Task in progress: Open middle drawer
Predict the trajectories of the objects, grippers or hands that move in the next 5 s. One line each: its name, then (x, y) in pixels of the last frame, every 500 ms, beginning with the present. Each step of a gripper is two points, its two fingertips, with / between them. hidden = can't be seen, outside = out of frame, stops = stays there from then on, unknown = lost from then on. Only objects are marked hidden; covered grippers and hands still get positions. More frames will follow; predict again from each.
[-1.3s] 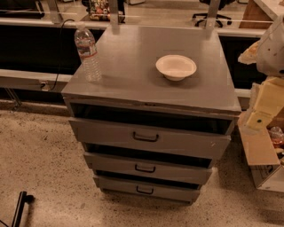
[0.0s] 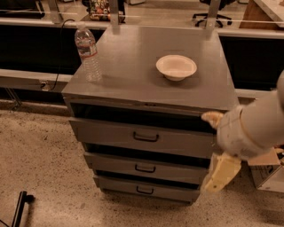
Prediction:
robot gripper with yellow fingers: (202, 117)/(205, 191) (197, 130)/(202, 201) (187, 140)/(188, 208) (183, 146)/(184, 210) (178, 152)/(180, 213) (172, 158)/(176, 216) (168, 167)/(172, 219) (171, 163)/(173, 211) (173, 160)/(172, 201) (174, 162)/(172, 193) (173, 168)/(172, 189)

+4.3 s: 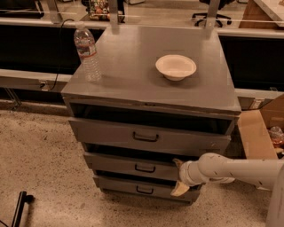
grey drawer with black handle: (146, 166) (145, 169) (144, 176) (143, 183) (142, 185) (142, 185) (142, 185) (142, 185) (142, 186) (142, 188) (141, 190)
robot gripper with yellow fingers: (174, 160)/(172, 194) (174, 166)/(172, 191) (177, 183)/(176, 203) (180, 192)/(183, 219) (180, 174)/(192, 225) (169, 176)/(172, 198) (164, 180)/(164, 186) (163, 184)/(163, 187) (164, 194)/(165, 196) (168, 200)/(168, 204) (172, 200)/(173, 204)

